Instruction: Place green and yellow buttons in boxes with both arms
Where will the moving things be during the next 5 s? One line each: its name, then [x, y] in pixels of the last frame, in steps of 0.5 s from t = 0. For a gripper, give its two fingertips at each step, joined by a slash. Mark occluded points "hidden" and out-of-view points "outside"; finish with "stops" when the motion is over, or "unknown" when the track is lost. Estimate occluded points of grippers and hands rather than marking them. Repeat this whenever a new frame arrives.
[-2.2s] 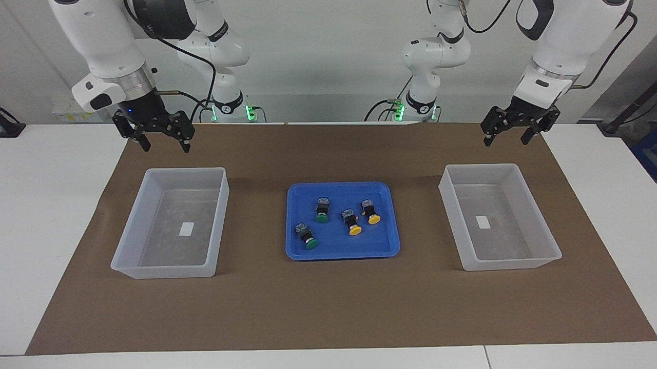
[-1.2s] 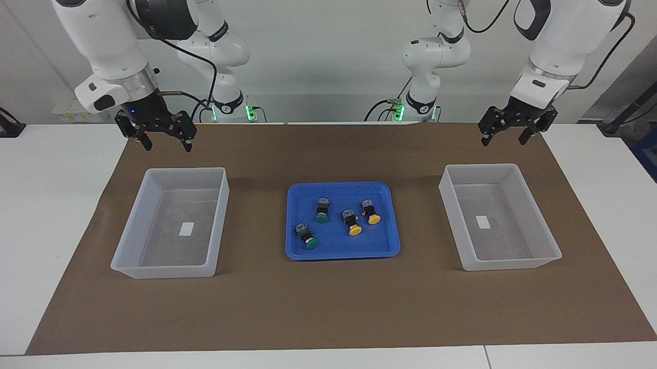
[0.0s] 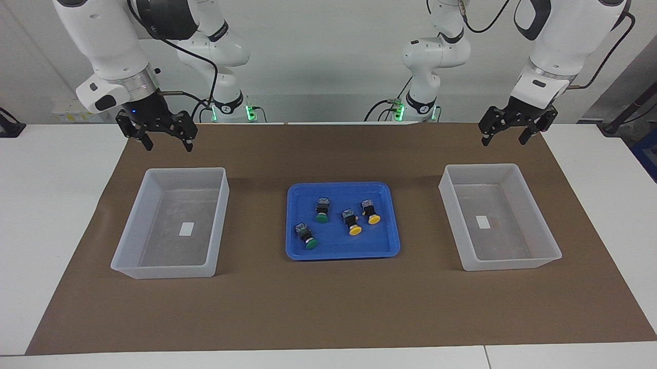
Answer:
robot's left gripper: [487, 143]/[521, 142] [487, 143]/[522, 141] [485, 144]/[520, 143] [462, 156]/[495, 154] [424, 180]/[455, 177] [408, 196]/[437, 193] [404, 200]/[432, 197] [387, 202]/[415, 201] [370, 210]/[397, 208] [362, 216]/[388, 213] [362, 216]/[385, 213]

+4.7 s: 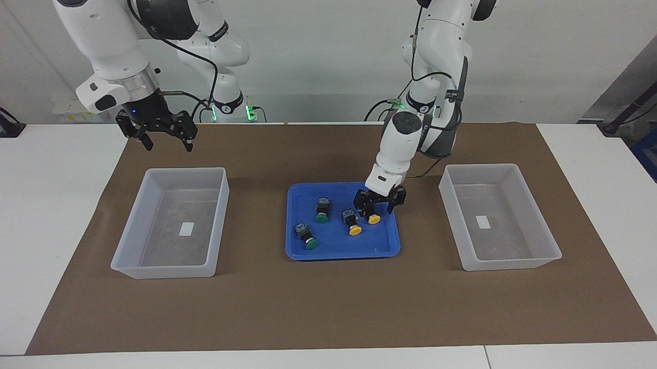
yellow push button: [371, 212] [371, 212] [370, 212] [369, 212] [369, 212] [369, 211] [390, 211] [435, 210] [480, 212] [494, 213] [485, 216]
robot's left gripper: [362, 216]/[387, 213] [361, 215]/[383, 213] [358, 214]/[379, 212] [360, 213]/[372, 212] [360, 213]/[371, 212] [360, 213]/[371, 212] [375, 211]/[387, 209] [424, 207]/[437, 206] [472, 208]/[486, 208] [485, 209]/[499, 210] [477, 215]/[490, 215]

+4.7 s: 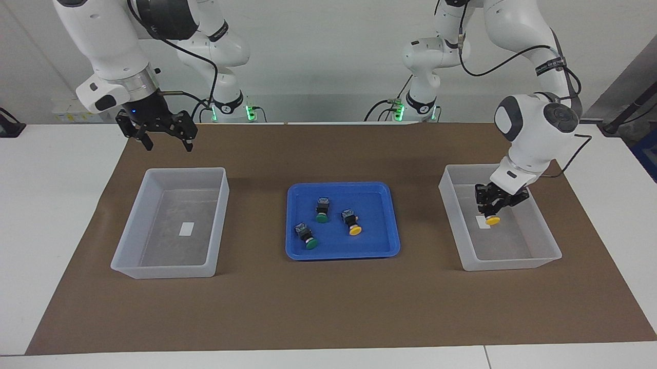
yellow push button: [490, 214] [482, 218] [473, 221] stops
robot's left gripper: [481, 210]/[494, 211] [473, 216]/[486, 217] [468, 215]/[486, 216] [481, 213]/[502, 215] [469, 209]/[490, 210] [421, 210]/[440, 208] [391, 214]/[406, 212] [367, 216]/[382, 213] [352, 224]/[365, 220] [342, 227]/[355, 223] [343, 227]/[354, 224]
robot's right gripper: [152, 148]/[189, 149] [152, 148]/[189, 149] [152, 148]/[189, 149] [194, 165]/[231, 161] [251, 195]/[285, 186] [274, 224]/[303, 210] [287, 231]/[312, 216] [296, 233]/[319, 218] [298, 237]/[321, 222] [295, 239]/[319, 225] [298, 244]/[319, 230]

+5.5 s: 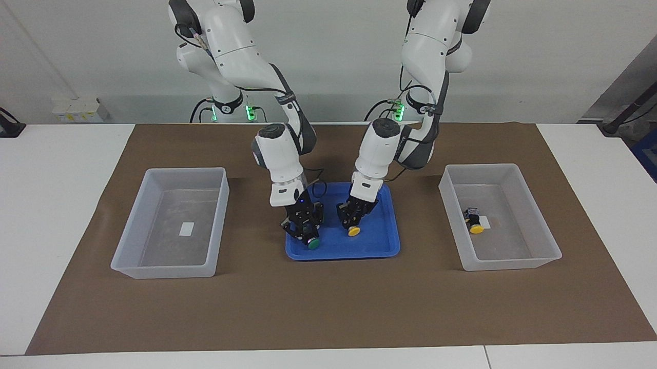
yellow push button: [351, 223] [363, 226] [406, 226] [456, 219] [497, 214] [507, 214] [503, 216] [498, 216] stops
green push button: [309, 236] [292, 233] [243, 227] [196, 227] [182, 234] [183, 243] [186, 248] stops
robot's left gripper: [345, 228]/[355, 225] [359, 231]/[369, 227] [401, 229]/[412, 224] [452, 219]/[465, 217] [496, 212]/[510, 212] [505, 214]/[518, 214] [496, 216]/[509, 216] [495, 214]/[508, 214] [508, 208]/[529, 209] [517, 190]/[540, 191] [511, 175]/[535, 176]
robot's right gripper: [306, 244]/[316, 237] [285, 241]/[297, 235] [236, 234]/[251, 231] [189, 232]/[203, 231] [177, 236]/[191, 236] [181, 250]/[194, 249] [170, 250]/[195, 249] [163, 227]/[198, 225] [208, 210]/[245, 201] [277, 207]/[306, 193] [296, 219]/[316, 201]

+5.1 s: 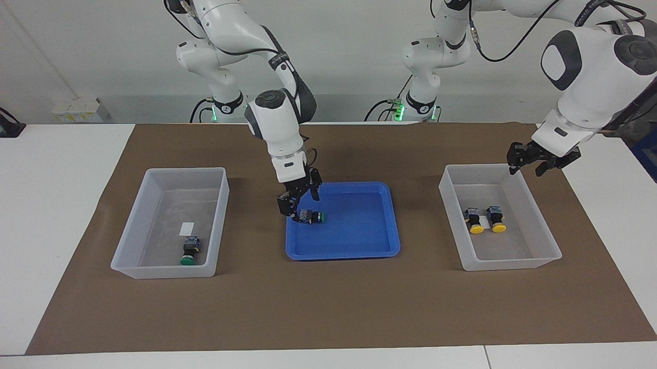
green push button: [311, 217] [311, 217] [311, 217] [312, 216] [303, 210] [262, 203] [201, 203] [171, 204] [149, 224] [156, 240] [169, 251]
robot's left gripper: [513, 172]/[538, 173] [514, 164]/[540, 165] [499, 159]/[534, 160] [498, 163]/[534, 163] [498, 168]/[534, 168] [498, 168]/[534, 168] [498, 168]/[534, 168] [500, 168]/[536, 168] [504, 171]/[541, 170] [501, 173]/[534, 174] [497, 173]/[530, 174]
robot's right gripper: [297, 220]/[315, 201] [301, 221]/[317, 201] [304, 223]/[318, 204] [310, 225]/[318, 213] [306, 215]/[313, 207] [255, 210]/[266, 203] [196, 208]/[210, 203] [165, 207]/[179, 204] [142, 225]/[157, 225] [156, 245]/[170, 246] [163, 252]/[177, 253]

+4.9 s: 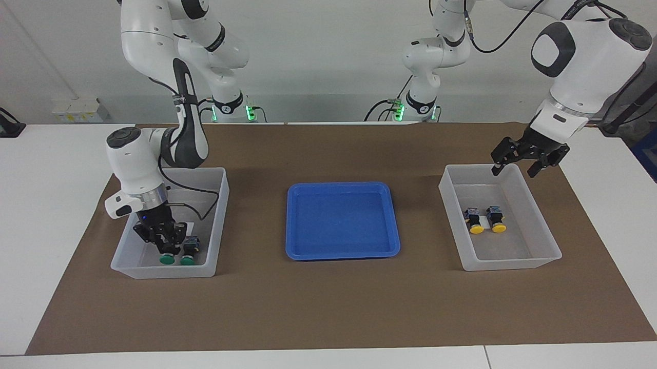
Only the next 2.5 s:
robot's right gripper: [164, 252]/[176, 252] [153, 246]/[181, 249] [139, 206]/[172, 209] [129, 164]/[165, 167] [146, 159]/[183, 162] [157, 160]/[195, 161]

